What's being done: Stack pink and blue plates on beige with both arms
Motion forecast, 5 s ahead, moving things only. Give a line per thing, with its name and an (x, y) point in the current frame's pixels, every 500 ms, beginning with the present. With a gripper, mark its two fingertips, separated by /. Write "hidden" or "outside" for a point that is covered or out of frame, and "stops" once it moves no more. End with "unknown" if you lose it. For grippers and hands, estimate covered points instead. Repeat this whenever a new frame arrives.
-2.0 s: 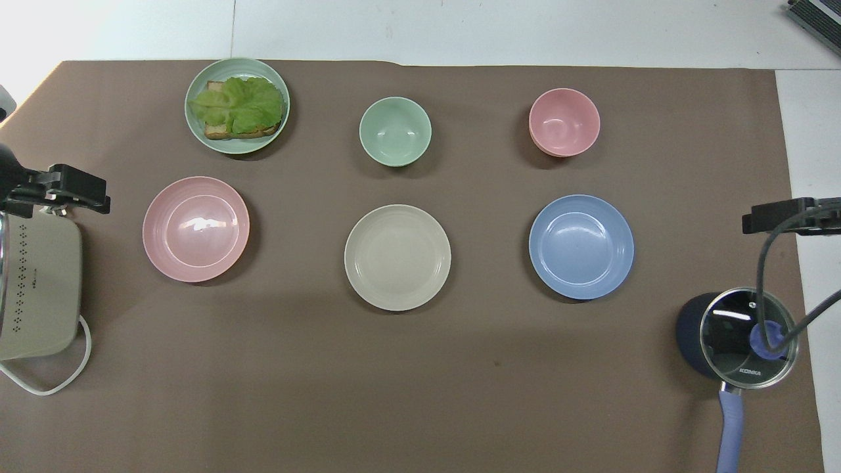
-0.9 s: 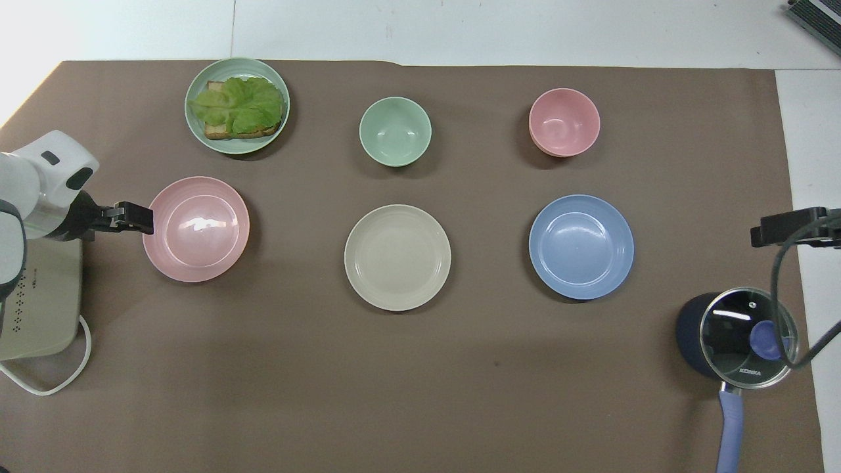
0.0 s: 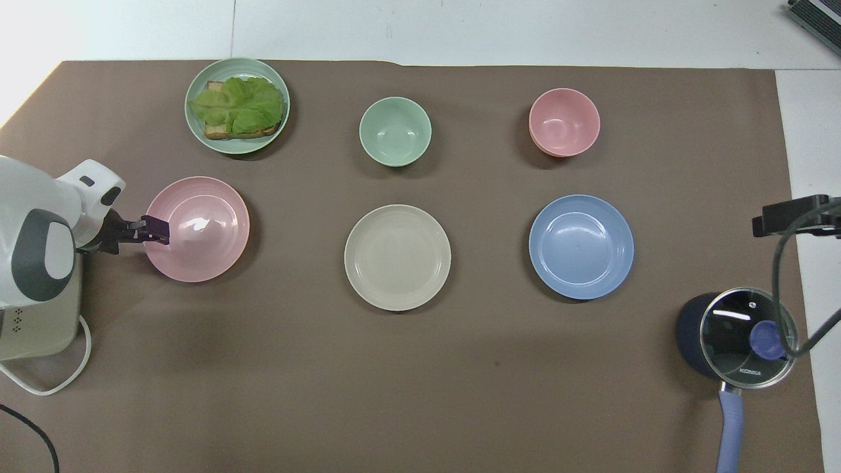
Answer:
pink plate: (196, 229) (196, 230) (205, 239) (297, 243) (375, 255) (395, 258) stops
robot's left gripper: (163, 237)/(115, 247) (152, 243)/(140, 246) (142, 252)/(140, 253) (230, 253)/(228, 253) (331, 265)/(329, 266) (348, 259)/(323, 266) (302, 238)/(254, 250) (206, 210)/(151, 212) (136, 185)/(66, 186) (119, 185)/(48, 187) (120, 185)/(48, 188)
robot's right gripper: (838, 228)/(760, 227) (838, 228)/(760, 227) (838, 228)/(760, 227) (838, 228)/(761, 227) (838, 228)/(761, 227) (838, 228)/(761, 227) (838, 228)/(761, 227) (822, 215)/(747, 213) (745, 228)/(683, 225) (697, 238)/(644, 235) (681, 244)/(631, 242)

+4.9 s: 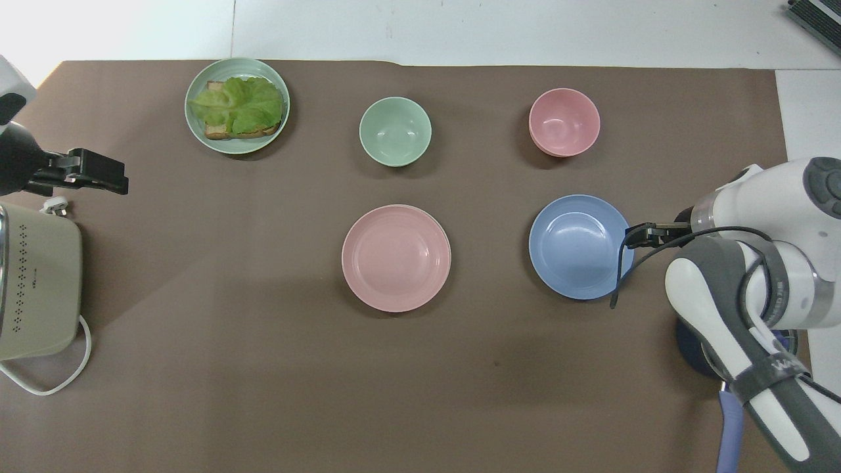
blue plate: (581, 247) (581, 247) (581, 246) (576, 229) (549, 210) (512, 208) (460, 225) (428, 235) (399, 260) stops
robot's right gripper: (680, 245)/(631, 242) (672, 249)/(629, 246) (641, 247)/(626, 245) (630, 232)/(628, 232) (615, 215)/(613, 215) (560, 217)/(558, 217) (524, 227)/(522, 227) (487, 235)/(485, 235) (457, 257)/(455, 257) (461, 254)/(447, 254) (477, 242)/(430, 242)

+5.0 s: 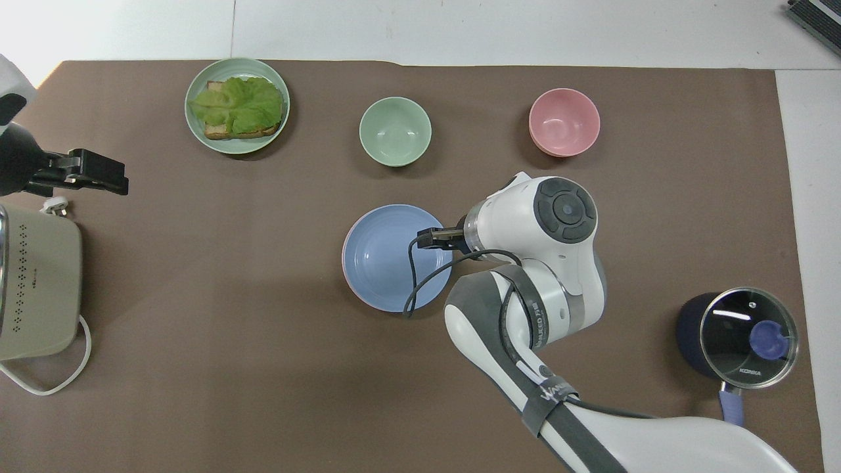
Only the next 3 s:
robot's right gripper: (475, 244)/(429, 244) (581, 195)/(526, 191) (690, 189)/(628, 184) (747, 204)/(681, 201) (793, 231)/(718, 229) (806, 233)/(728, 232) (806, 232)/(727, 230)

